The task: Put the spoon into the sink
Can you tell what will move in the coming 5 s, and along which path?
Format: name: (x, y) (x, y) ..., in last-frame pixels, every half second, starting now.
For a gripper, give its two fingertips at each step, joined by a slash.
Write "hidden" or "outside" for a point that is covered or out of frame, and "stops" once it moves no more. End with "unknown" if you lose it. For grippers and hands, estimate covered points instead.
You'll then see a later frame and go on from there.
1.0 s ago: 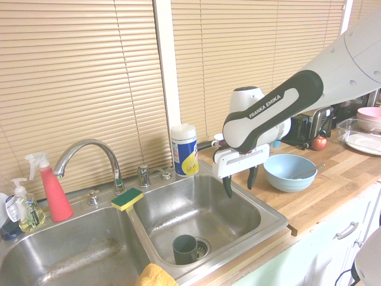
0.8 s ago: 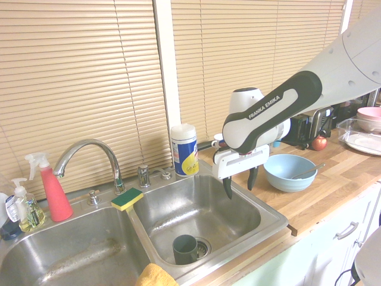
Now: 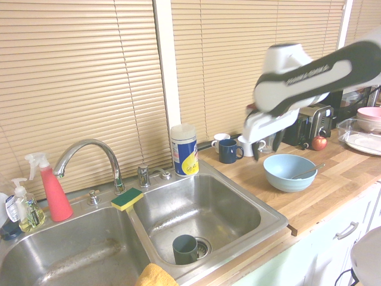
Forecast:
metal spoon: (301, 175) (301, 175) (301, 175) (301, 175) (301, 175) (300, 174) (298, 172) (292, 168) (277, 153) (235, 185) (215, 213)
white gripper with black fingers: (257, 160)/(274, 151) (289, 157)/(302, 151) (294, 172)/(304, 164) (290, 181)/(299, 173) (290, 183)/(298, 177) (292, 182)/(297, 178) (293, 181)/(296, 178) (289, 176)/(291, 174) (270, 161)/(272, 159) (233, 193)/(234, 191) (217, 221)/(219, 219)

